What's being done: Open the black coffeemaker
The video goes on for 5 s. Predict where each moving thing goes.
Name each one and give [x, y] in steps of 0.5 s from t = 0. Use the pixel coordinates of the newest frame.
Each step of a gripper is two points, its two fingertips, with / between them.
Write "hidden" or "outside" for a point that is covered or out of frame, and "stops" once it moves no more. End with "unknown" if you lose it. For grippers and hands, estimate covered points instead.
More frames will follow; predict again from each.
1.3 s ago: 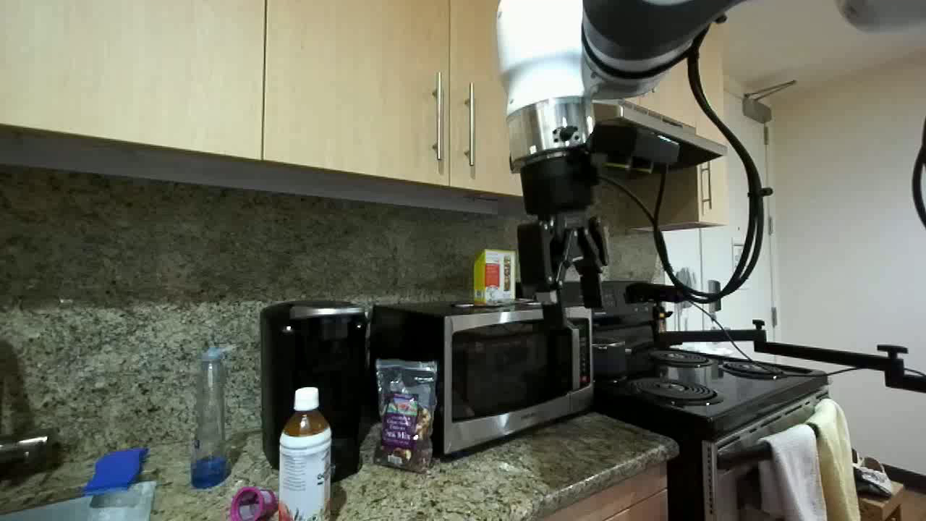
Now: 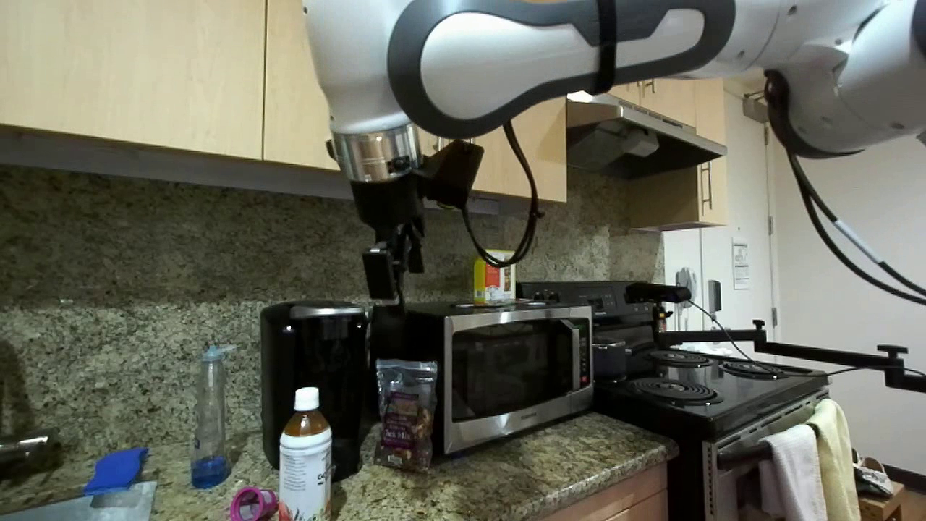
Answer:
gripper: [416, 272]/[398, 312] [404, 265]/[386, 307] [351, 274]/[342, 318] [340, 263]/[339, 306] [344, 263]/[347, 303] [341, 284]/[345, 323] [324, 269]/[326, 309] [325, 272]/[327, 312] [328, 279]/[330, 319] [334, 266]/[336, 305] [329, 243]/[330, 283]

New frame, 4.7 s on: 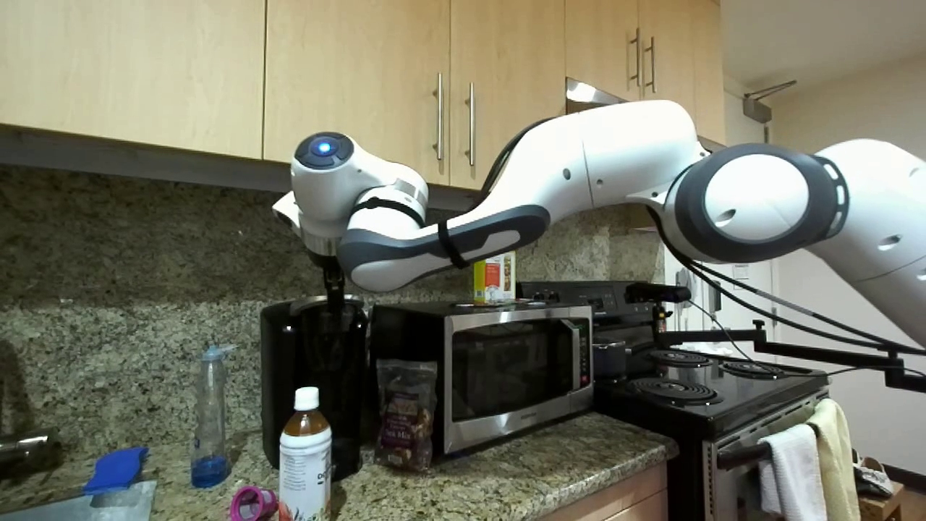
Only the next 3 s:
gripper: [334, 264]/[337, 303] [325, 229]/[325, 268] [320, 218]/[317, 258] [306, 219]/[299, 256] [344, 199]/[341, 222] [405, 201]/[408, 204] [411, 201]/[414, 202]

